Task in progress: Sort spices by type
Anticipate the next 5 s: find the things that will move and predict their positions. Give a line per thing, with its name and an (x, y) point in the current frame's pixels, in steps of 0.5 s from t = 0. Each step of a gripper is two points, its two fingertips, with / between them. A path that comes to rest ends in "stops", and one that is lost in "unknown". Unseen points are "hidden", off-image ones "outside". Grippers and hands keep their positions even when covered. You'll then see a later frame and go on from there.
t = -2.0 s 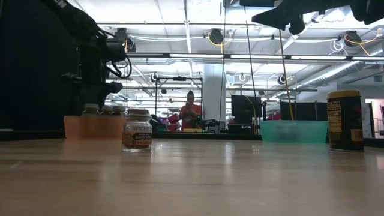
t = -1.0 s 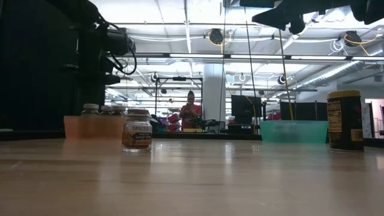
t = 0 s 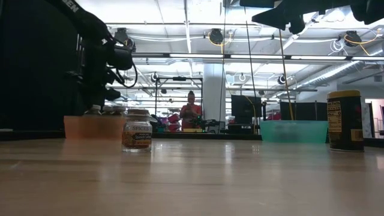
robot's left gripper: (88, 108)/(88, 108) (91, 107)/(91, 107) (92, 108)/(92, 108) (90, 106)/(90, 106) (96, 107)/(97, 107) (104, 106)/(104, 106) (114, 108)/(114, 108) (115, 106)/(115, 106) (118, 105)/(118, 105) (125, 100)/(125, 101) (164, 71)/(164, 71)
robot's right gripper: (241, 4)/(251, 18) (241, 4)/(252, 19) (241, 4)/(251, 19) (241, 5)/(251, 19) (241, 5)/(251, 19) (241, 5)/(251, 19) (241, 5)/(251, 19) (241, 6)/(251, 20) (241, 6)/(251, 20) (239, 4)/(248, 19) (231, 9)/(239, 26)

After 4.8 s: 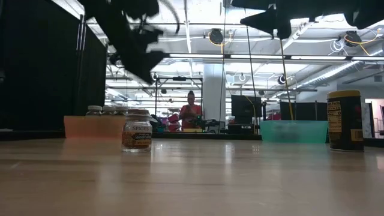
robot's left gripper: (150, 84)/(150, 84) (164, 64)/(165, 64) (148, 63)/(149, 63) (138, 66)/(138, 66) (138, 65)/(138, 66) (138, 66)/(138, 66) (128, 65)/(128, 65) (133, 53)/(130, 50) stops
robot's right gripper: (233, 3)/(241, 20) (230, 15)/(239, 32) (224, 25)/(239, 39) (260, 25)/(274, 45) (352, 18)/(366, 31) (336, 27)/(352, 37) (318, 33)/(332, 42) (321, 32)/(332, 42) (325, 51)/(338, 55) (330, 66)/(341, 67) (339, 87)/(356, 91)

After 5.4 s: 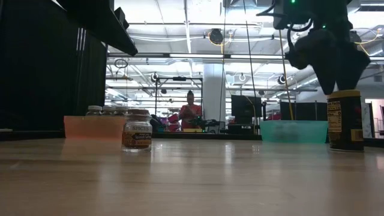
black spice canister with yellow lid: (345, 121) (345, 121) (301, 107) (293, 107) (296, 112) (297, 114) (297, 115) (297, 115) (292, 115) (279, 114) (277, 113)
robot's left gripper: (135, 54)/(133, 52) (135, 54)/(133, 52) (143, 47)/(140, 45) (157, 36)/(156, 33) (158, 37)/(157, 34) (158, 37)/(157, 35) (158, 37)/(158, 34) (163, 30)/(163, 26) (181, 13)/(181, 8) (186, 11)/(187, 7) outside
robot's right gripper: (329, 94)/(346, 100) (336, 102)/(349, 104) (307, 90)/(319, 98) (283, 71)/(294, 84) (293, 85)/(299, 90) (287, 84)/(296, 92) (280, 75)/(287, 85) (299, 53)/(305, 57) (324, 99)/(324, 100) (297, 89)/(297, 89) (328, 88)/(328, 88)

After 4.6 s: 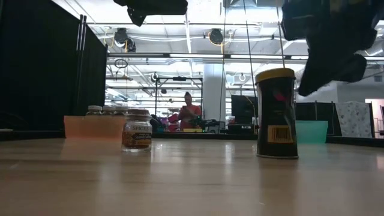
black spice canister with yellow lid: (277, 113) (277, 113) (277, 113) (277, 113) (277, 113) (277, 113) (277, 113) (277, 113) (277, 113) (277, 101) (257, 58)
robot's left gripper: (187, 11)/(187, 6) outside (269, 32)/(278, 12) (273, 52)/(284, 35) (273, 51)/(285, 34) (272, 56)/(286, 34) (267, 64)/(282, 45) (278, 92)/(295, 81) (282, 93)/(300, 83) (284, 91)/(297, 85) (280, 38)/(296, 19)
robot's right gripper: (301, 92)/(301, 92) (323, 77)/(323, 77) (294, 39)/(294, 40) (288, 36)/(288, 36) (287, 36)/(287, 36) (287, 36)/(287, 36) (287, 36)/(287, 36) (287, 36)/(287, 36) (287, 36)/(287, 36) (287, 36)/(287, 36) (286, 39)/(286, 39)

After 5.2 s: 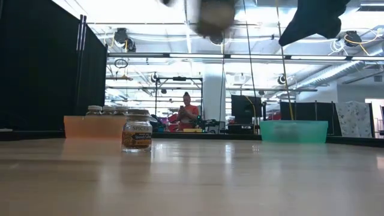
robot's right gripper: (281, 43)/(281, 43) (263, 38)/(263, 38) (242, 26)/(242, 26) (231, 30)/(231, 30) (218, 12)/(218, 12) outside outside outside outside outside outside

